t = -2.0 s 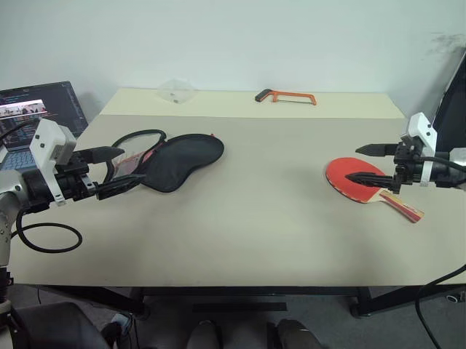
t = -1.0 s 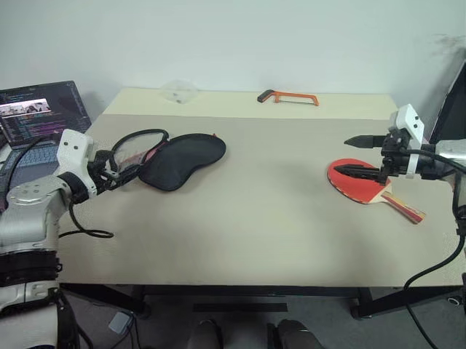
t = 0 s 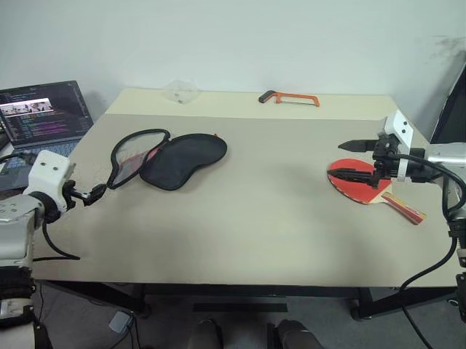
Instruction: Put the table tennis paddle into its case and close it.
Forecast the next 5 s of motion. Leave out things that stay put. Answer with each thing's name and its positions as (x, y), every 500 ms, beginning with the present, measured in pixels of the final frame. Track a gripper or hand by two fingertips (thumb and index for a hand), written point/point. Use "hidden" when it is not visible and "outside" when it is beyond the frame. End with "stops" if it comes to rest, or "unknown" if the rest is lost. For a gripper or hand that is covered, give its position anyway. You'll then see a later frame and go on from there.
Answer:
black and red paddle case: (167, 160) (165, 159) (166, 160) (166, 159) (168, 157) (196, 146) (211, 148) (229, 150) (254, 152) (279, 153) (274, 159)
left gripper: (106, 185)/(74, 173) (122, 192)/(92, 176) (124, 190)/(94, 175) (140, 187)/(113, 172) (136, 178)/(122, 170) (164, 161)/(155, 155) (187, 167)/(182, 159) (202, 167)/(199, 160) (229, 170)/(227, 163) (257, 173)/(256, 167) (247, 182)/(246, 172)
right gripper: (327, 172)/(337, 147) (326, 174)/(337, 148) (330, 178)/(341, 152) (329, 178)/(340, 153) (328, 178)/(340, 153) (328, 177)/(340, 152) (328, 177)/(340, 152) (327, 177)/(340, 152) (325, 178)/(338, 153) (323, 178)/(337, 154) (338, 175)/(355, 151)

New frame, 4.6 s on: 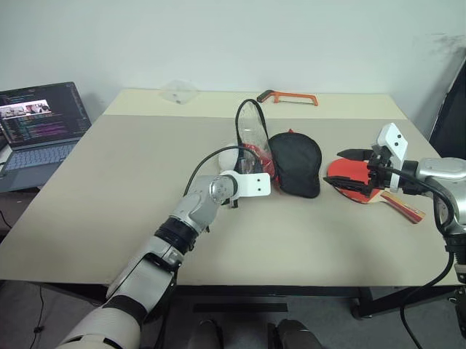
red table tennis paddle: (367, 185) (367, 185) (367, 185) (367, 185) (367, 185) (367, 181) (365, 160) (323, 118) (291, 135) (298, 137) (292, 144)
black and red paddle case: (278, 156) (274, 160) (269, 164) (266, 165) stops
blue and white plush keychain: (231, 158) (227, 156) (223, 154) (221, 154) (219, 154) (218, 154) (216, 153) (215, 153) (221, 152) (218, 152) (217, 152)
left gripper: (254, 175)/(253, 169) (246, 183)/(244, 173) (237, 192)/(235, 177) (227, 195)/(223, 168) (218, 197)/(210, 164) (217, 196)/(209, 163) (216, 196)/(207, 163) (211, 197)/(202, 165) (206, 203)/(195, 171) stops
right gripper: (323, 178)/(336, 154) (342, 174)/(360, 150) (362, 171)/(384, 146) (370, 187)/(394, 157) (369, 201)/(393, 171) (375, 198)/(391, 178) (374, 178)/(385, 172) (323, 140)/(335, 136) (287, 153)/(298, 150) (293, 153)/(304, 150) (285, 157)/(298, 155)
human hand on the left: outside outside outside outside (0, 256)/(47, 279) (1, 236)/(51, 270) (0, 222)/(24, 260) outside outside outside outside

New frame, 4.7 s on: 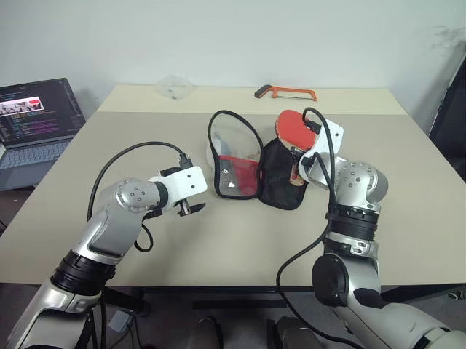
red table tennis paddle: (296, 139) (290, 147) (285, 156) (280, 163) (284, 163) (287, 163) stops
black and red paddle case: (264, 164) (263, 165) (262, 165) (261, 166) (263, 166) (265, 166) (266, 166) (267, 166) (285, 168) (295, 169) (292, 169)
left gripper: (206, 204)/(195, 171) (207, 204)/(196, 171) (207, 205)/(197, 172) (207, 205)/(196, 172) (207, 200)/(193, 169) (207, 194)/(190, 167) (213, 193)/(197, 170) (223, 187)/(211, 171) (263, 172)/(252, 158) (267, 178)/(254, 160) (232, 199)/(219, 176)
right gripper: (291, 154)/(301, 151) (281, 160)/(295, 157) (271, 165)/(288, 164) (262, 168)/(285, 165) (297, 177)/(315, 166) (331, 186)/(346, 166) (345, 189)/(358, 165) (344, 188)/(358, 164) (345, 187)/(360, 163) (332, 188)/(343, 169) (309, 190)/(315, 180)

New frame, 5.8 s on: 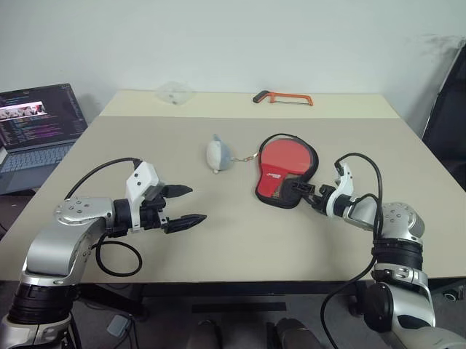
red table tennis paddle: (283, 164) (280, 163) (279, 167) (277, 178) (270, 208) (268, 217) (267, 217) (269, 217) (271, 217) stops
black and red paddle case: (287, 169) (282, 169) (281, 172) (279, 183) (273, 215) (271, 226) (270, 226) (272, 226) (274, 226) stops
blue and white plush keychain: (218, 155) (213, 155) (213, 155) (214, 155) (218, 158) (223, 163) (223, 163) (223, 163) (227, 162) (234, 160) (237, 158)
left gripper: (207, 216)/(193, 190) (211, 217)/(197, 191) (213, 219)/(199, 193) (212, 220)/(198, 193) (208, 224)/(195, 196) (208, 225)/(195, 197) (206, 224)/(193, 197) (209, 197)/(193, 173) (225, 174)/(207, 153) (242, 169)/(226, 150) (245, 169)/(233, 152)
right gripper: (290, 188)/(293, 183) (270, 182)/(279, 180) (275, 192)/(279, 186) (277, 208)/(280, 200) (278, 251)/(280, 243) (279, 261)/(280, 253) (276, 262)/(282, 248) (273, 226)/(287, 203) (262, 204)/(280, 186) (250, 207)/(272, 193) (245, 210)/(266, 195)

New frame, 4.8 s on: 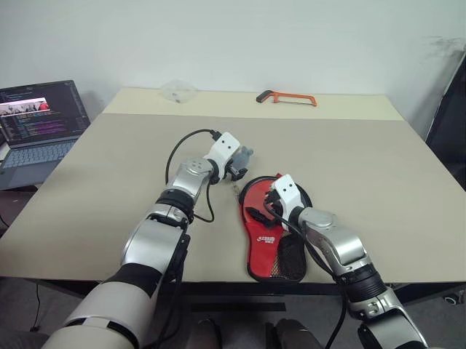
blue and white plush keychain: (238, 159) (234, 156) (244, 146) (267, 139) (290, 138) (299, 150) (309, 161) (309, 164) (311, 164) (307, 162) (306, 163)
left gripper: (248, 169)/(234, 151) (241, 167)/(232, 155) (251, 154)/(244, 145) (273, 147)/(268, 138) (296, 146)/(291, 135) (304, 157)/(299, 145) (312, 168)/(306, 154) (301, 176)/(294, 152) (272, 156)/(261, 129) (285, 191)/(265, 169) (286, 201)/(264, 183)
right gripper: (245, 209)/(267, 194) (243, 211)/(264, 196) (241, 218)/(261, 202) (241, 225)/(257, 211) (242, 232)/(257, 218) (243, 234)/(257, 219) (244, 236)/(258, 220) (245, 226)/(263, 210) (265, 232)/(278, 209) (300, 155)/(321, 138) (300, 146)/(322, 137)
human hand on the left: outside outside (49, 108)/(32, 82) (87, 113)/(72, 83) (119, 128)/(112, 92) (99, 159)/(113, 124) (79, 190)/(114, 156) outside outside outside outside

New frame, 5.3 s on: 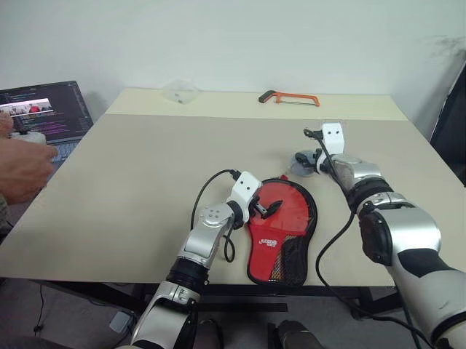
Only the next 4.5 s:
red table tennis paddle: (277, 218) (277, 218) (277, 218) (280, 219) (284, 221) (286, 222) (287, 224) (286, 223) stops
black and red paddle case: (280, 230) (282, 230) (282, 230) (284, 231) (287, 232) stops
blue and white plush keychain: (306, 164) (304, 165) (309, 164) (333, 162) (358, 184) (362, 221) (346, 288) (346, 287) (352, 267) (362, 263)
left gripper: (282, 201)/(261, 185) (296, 202)/(275, 185) (297, 205)/(278, 186) (299, 209)/(281, 189) (303, 212)/(285, 191) (306, 215)/(288, 193) (307, 217)/(290, 195) (288, 216)/(273, 191) (263, 213)/(253, 186) (233, 208)/(224, 178)
right gripper: (295, 155)/(315, 149) (293, 163)/(307, 157) (299, 162)/(311, 157) (323, 160)/(335, 156) (349, 184)/(358, 176) (357, 226)/(361, 210) (348, 299)/(344, 277) (346, 303)/(338, 275) (346, 289)/(336, 253) (354, 273)/(344, 237)
human hand on the left: (7, 114)/(57, 151) (18, 119)/(67, 156) (8, 110)/(62, 147) (4, 129)/(68, 166) outside outside outside outside outside outside

